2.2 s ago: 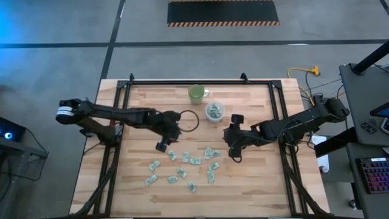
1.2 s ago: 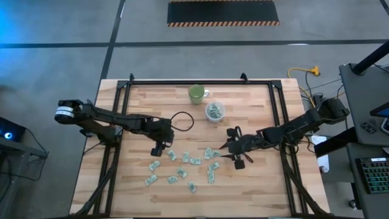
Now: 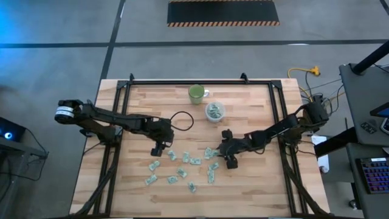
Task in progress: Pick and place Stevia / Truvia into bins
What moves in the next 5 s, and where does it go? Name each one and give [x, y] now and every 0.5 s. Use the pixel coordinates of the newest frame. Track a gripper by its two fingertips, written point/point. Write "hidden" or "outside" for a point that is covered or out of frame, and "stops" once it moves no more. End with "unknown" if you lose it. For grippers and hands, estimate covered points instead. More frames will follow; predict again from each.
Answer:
green sweetener packet: [215, 153] [214, 152] [214, 141] [216, 113] stops
robot's left gripper: [171, 140]/[170, 146] [171, 140]/[170, 146] [172, 140]/[170, 146] [172, 140]/[170, 146] [172, 140]/[170, 146] [172, 140]/[170, 146] [172, 140]/[170, 146] [173, 148]/[170, 154] [174, 151]/[172, 157] [174, 152]/[172, 156] [177, 148]/[176, 149]
robot's right gripper: [217, 155]/[217, 149] [218, 153]/[217, 151] [215, 141]/[215, 140] [219, 114]/[220, 114] [218, 109]/[218, 108] [216, 109]/[216, 108] [217, 109]/[220, 103] [221, 122]/[222, 116] [224, 128]/[224, 122] stops

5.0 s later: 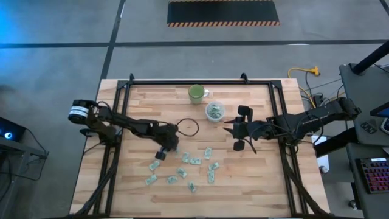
green sweetener packet: [176, 152] [194, 136] [207, 116] [215, 110] stops
robot's left gripper: [177, 148]/[176, 149] [196, 131]/[195, 133] [205, 108]/[205, 109] [215, 107]/[215, 108] [215, 106]/[215, 109] [210, 102]/[211, 110] [191, 116]/[190, 124] [175, 126]/[174, 135] [172, 124]/[171, 133] stops
robot's right gripper: [224, 127]/[224, 123] [224, 127]/[224, 123] [224, 127]/[225, 124] [225, 127]/[225, 124] [225, 127]/[225, 124] [225, 127]/[226, 124] [221, 142]/[221, 140] [210, 151]/[210, 148] [208, 157]/[206, 152] stops

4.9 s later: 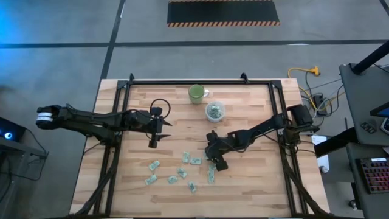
green sweetener packet: [207, 154] [207, 153] [204, 145] [210, 114] [213, 109] stops
robot's left gripper: [172, 126]/[171, 134] [172, 126]/[171, 134] [172, 125]/[171, 134] [173, 122]/[172, 131] [173, 122]/[172, 131] [173, 122]/[172, 131] [173, 122]/[172, 131] [173, 122]/[172, 131] [173, 122]/[172, 131] [173, 129]/[171, 137] [160, 145]/[158, 153]
robot's right gripper: [207, 159]/[206, 153] [207, 157]/[206, 154] [204, 149]/[204, 149] [210, 113]/[210, 113] [212, 110]/[212, 110] [214, 111]/[214, 111] [214, 113]/[214, 113] [213, 113]/[213, 113] [212, 114]/[213, 109] [214, 120]/[215, 115] [215, 131]/[215, 125]

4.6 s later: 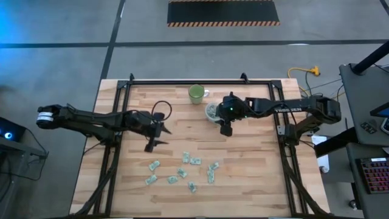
green sweetener packet: [154, 165] [154, 165] [154, 165] [154, 165] [154, 165] [154, 166] [164, 160] [181, 144] [198, 122] [217, 113] [216, 111]
robot's left gripper: [171, 134]/[169, 142] [159, 147]/[157, 155] [157, 155]/[155, 163] [159, 160]/[157, 168] [158, 161]/[157, 167] [157, 163]/[157, 165] [166, 159]/[166, 159] [185, 140]/[185, 140] [198, 117]/[198, 117] [216, 110]/[216, 110] [214, 105]/[214, 105]
robot's right gripper: [215, 122]/[215, 117] [215, 131]/[215, 126] [215, 131]/[215, 126] [216, 131]/[215, 126] [216, 132]/[216, 126] [216, 132]/[216, 126] [216, 132]/[216, 126] [217, 129]/[217, 123] [226, 122]/[228, 116] [230, 123]/[231, 117] [230, 123]/[231, 117]

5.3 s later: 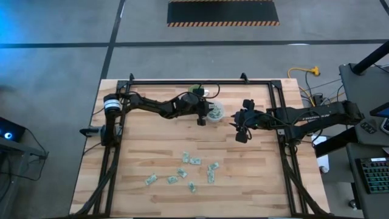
green sweetener packet: [213, 166] [213, 166] [213, 166] [213, 166] [213, 166] [213, 166] [213, 166] [214, 162] [214, 145] [213, 121] [213, 108]
robot's left gripper: [213, 104]/[213, 107] [210, 101]/[211, 109] [201, 101]/[201, 109] [180, 119]/[179, 127] [168, 125]/[167, 132] [167, 125]/[166, 133] [167, 126]/[167, 134] [167, 126]/[167, 134] [168, 125]/[168, 133] stops
robot's right gripper: [230, 123]/[231, 117] [229, 123]/[231, 117] [220, 117]/[222, 112] [218, 138]/[217, 132] [216, 156]/[215, 151] [216, 164]/[214, 159] [216, 165]/[215, 160] [217, 163]/[217, 163] [214, 134]/[214, 134] [216, 107]/[216, 107] [214, 106]/[214, 106]

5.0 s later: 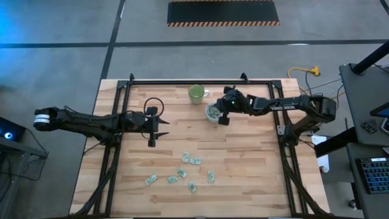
robot's left gripper: [169, 124]/[169, 132] [169, 124]/[169, 132] [169, 124]/[169, 132] [169, 125]/[169, 132] [175, 139]/[172, 147] [185, 148]/[182, 154] [188, 150]/[185, 156] [186, 154]/[183, 159] [188, 154]/[185, 158] stops
robot's right gripper: [214, 106]/[214, 106] [216, 108]/[216, 108] [215, 111]/[216, 109] [219, 114]/[220, 109] [221, 129]/[221, 123] [222, 134]/[222, 130] stops

